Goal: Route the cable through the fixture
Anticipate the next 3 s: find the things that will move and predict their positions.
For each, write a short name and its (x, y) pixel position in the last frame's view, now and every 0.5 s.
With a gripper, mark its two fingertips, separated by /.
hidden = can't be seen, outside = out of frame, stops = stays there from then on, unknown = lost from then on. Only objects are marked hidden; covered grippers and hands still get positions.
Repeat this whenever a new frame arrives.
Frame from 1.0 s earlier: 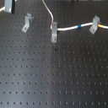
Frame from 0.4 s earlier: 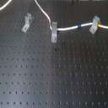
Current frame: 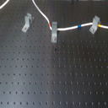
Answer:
robot gripper: outside (24, 1)/(26, 1) (24, 2)/(27, 2) (24, 3)/(27, 3) (24, 5)/(27, 5) (24, 7)/(27, 6) (24, 7)/(27, 7)

